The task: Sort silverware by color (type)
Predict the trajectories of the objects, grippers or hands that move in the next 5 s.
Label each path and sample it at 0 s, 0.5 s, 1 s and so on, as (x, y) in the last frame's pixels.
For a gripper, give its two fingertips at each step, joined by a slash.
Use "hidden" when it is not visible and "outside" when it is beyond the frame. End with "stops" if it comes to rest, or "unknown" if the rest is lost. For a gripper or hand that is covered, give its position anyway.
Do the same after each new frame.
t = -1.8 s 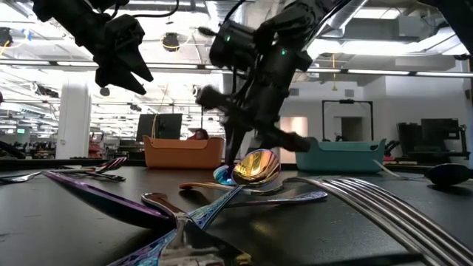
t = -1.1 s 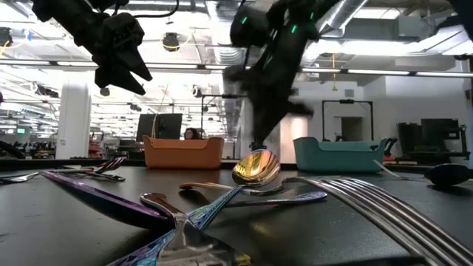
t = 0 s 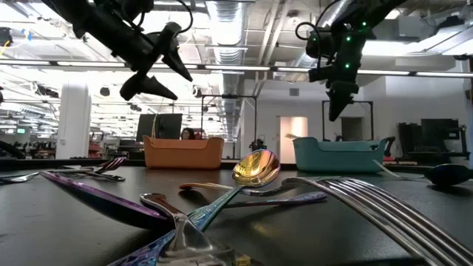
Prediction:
black-handled fork: (70, 171) (70, 171) (70, 171) (70, 171) (70, 171) (70, 171) (70, 171) (70, 171) (70, 171) (95, 143) (92, 87)
robot's left gripper: (178, 97)/(192, 81) (192, 71)/(205, 52) (152, 101)/(170, 87) (128, 106)/(141, 90) (135, 90)/(126, 73) (140, 109)/(115, 103) (117, 161)/(95, 162) (106, 161)/(96, 160) (95, 178)/(86, 178) (131, 143)/(131, 143) (115, 92)/(115, 92)
robot's right gripper: (331, 121)/(330, 120) (321, 116)/(325, 119) (281, 92)/(286, 98) (273, 87)/(281, 96) (304, 90)/(315, 100) (301, 92)/(311, 102) (305, 95)/(313, 102) (306, 98)/(313, 104) (304, 98)/(311, 103) (302, 99)/(308, 104) (296, 99)/(303, 104)

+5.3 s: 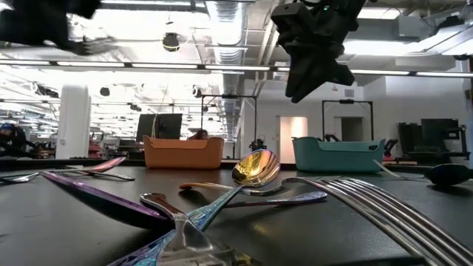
black-handled fork: (50, 46) (4, 63) hidden hidden hidden hidden hidden hidden hidden hidden hidden
robot's left gripper: (66, 49)/(66, 49) outside outside outside (26, 44)/(37, 17) (94, 48)/(100, 25) (127, 69)/(134, 50) (152, 92)/(159, 75) (170, 88)/(177, 74) (184, 57)/(192, 42) (181, 51)/(190, 38)
robot's right gripper: (286, 96)/(293, 102) (283, 95)/(289, 101) (284, 95)/(290, 101) (284, 95)/(290, 101) (288, 93)/(295, 99) (383, 104)/(387, 107) (422, 88)/(430, 95) outside outside (367, 98)/(379, 109) (409, 149)/(410, 147)

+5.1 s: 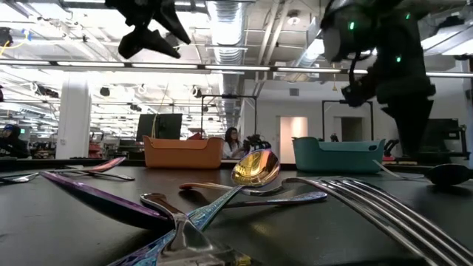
orange-handled fork: (429, 177) (429, 177) (429, 177) (430, 177) (388, 137) (279, 94) (201, 82) (185, 117) (172, 143) hidden hidden
dark iridescent spoon: (432, 175) (432, 175) (432, 175) (432, 175) (406, 176) (401, 176) stops
robot's left gripper: (180, 57)/(189, 45) (181, 62)/(190, 50) (182, 62)/(191, 51) (181, 63)/(191, 51) (181, 56)/(189, 40) (167, 28)/(173, 13) (161, 37)/(171, 24) (156, 42)/(166, 30) (150, 48)/(161, 38) (150, 90)/(163, 84) (164, 100)/(175, 93)
robot's right gripper: (416, 156)/(417, 153) (418, 155)/(416, 154) (442, 156)/(444, 161) (453, 184)/(453, 184) (399, 149)/(399, 150) (247, 71)/(247, 71) (193, 66)/(193, 66) (199, 118)/(204, 121) (206, 111)/(213, 117) (219, 82)/(224, 90) (251, 76)/(256, 85)

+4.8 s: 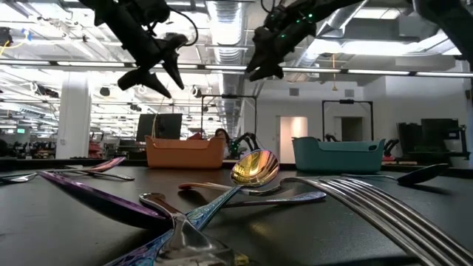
gold iridescent spoon with ornate blue handle: (208, 210) (208, 210) (208, 210) (208, 210) (208, 210) (208, 210) (208, 210) (208, 210) (212, 201) (228, 156) (279, 129)
broad silver fork: (188, 236) (188, 236) (188, 236) (188, 236) (188, 236) (188, 236) (188, 236) (188, 236) (181, 235) (145, 229) (139, 231)
purple iridescent spoon: (161, 206) (161, 206) (161, 206) (161, 206) (161, 206) (161, 206) (161, 206) (161, 206) (158, 206) (142, 206) (134, 208)
robot's left gripper: (171, 96)/(182, 88) (143, 106)/(154, 101) (146, 93)/(155, 85) (173, 53)/(174, 35) (153, 23)/outside (123, 34)/(108, 11) (123, 43)/(110, 24) (126, 44)/(114, 25) (136, 51)/(128, 35) (137, 55)/(129, 39) (160, 67)/(158, 55)
robot's right gripper: (245, 71)/(250, 80) (241, 83)/(247, 94) (236, 80)/(244, 95) (267, 84)/(282, 98) (279, 67)/(302, 94) (238, 100)/(271, 141) (309, 116)/(333, 151) (294, 131)/(310, 156) (254, 160)/(276, 186) (251, 140)/(253, 143) (312, 81)/(312, 81)

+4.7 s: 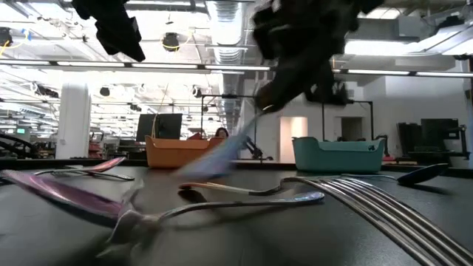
gold iridescent spoon with ornate blue handle: (235, 138) (308, 123) (347, 121) (341, 131) hidden hidden hidden hidden hidden hidden hidden
dark iridescent spoon: (401, 176) (401, 176) (401, 176) (401, 176) (401, 176) (402, 175) (402, 174) (390, 161) (337, 115) (338, 123) hidden
broad silver fork: (131, 227) (145, 233) (154, 237) stops
robot's left gripper: (142, 60)/(137, 45) (173, 69)/(174, 58) (181, 78)/(187, 69) (180, 81)/(187, 72) (176, 83)/(182, 75) (174, 83)/(180, 74) (174, 81)/(180, 72) (173, 81)/(180, 72) (173, 81)/(181, 74) (171, 82)/(181, 75) (154, 92)/(164, 84)
robot's right gripper: (271, 102)/(272, 103) (337, 76)/(337, 76) (360, 100)/(361, 100) (338, 116)/(344, 110) (348, 113)/(360, 116) (374, 151)/(390, 154) (381, 183)/(396, 185) (367, 165)/(368, 165) (332, 115)/(332, 114) (335, 123)/(335, 120) (334, 127)/(337, 124)

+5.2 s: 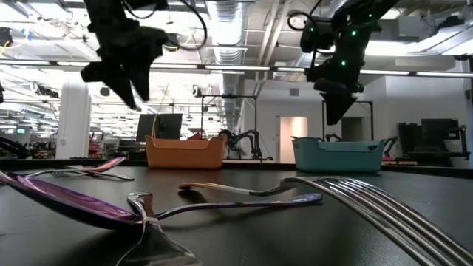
slim silver fork: (43, 176) (43, 176) (43, 176) (44, 176) (45, 176) (113, 131) hidden hidden hidden hidden hidden
robot's left gripper: (134, 108)/(145, 102) (102, 140)/(110, 138) (29, 171)/(34, 173) (63, 163)/(71, 160) (52, 188)/(57, 185) (112, 131)/(112, 130) (178, 98)/(178, 99) (181, 119)/(181, 119) (190, 116)/(191, 121) (186, 117)/(189, 117) (166, 107)/(168, 101)
robot's right gripper: (328, 126)/(333, 124) (333, 123)/(338, 123) (335, 119)/(341, 119) (335, 119)/(342, 119) (334, 120)/(341, 120) (325, 121)/(331, 121) (305, 117)/(311, 118) (302, 116)/(308, 117) (305, 118)/(311, 119) (317, 119)/(322, 123) (325, 92)/(331, 104)

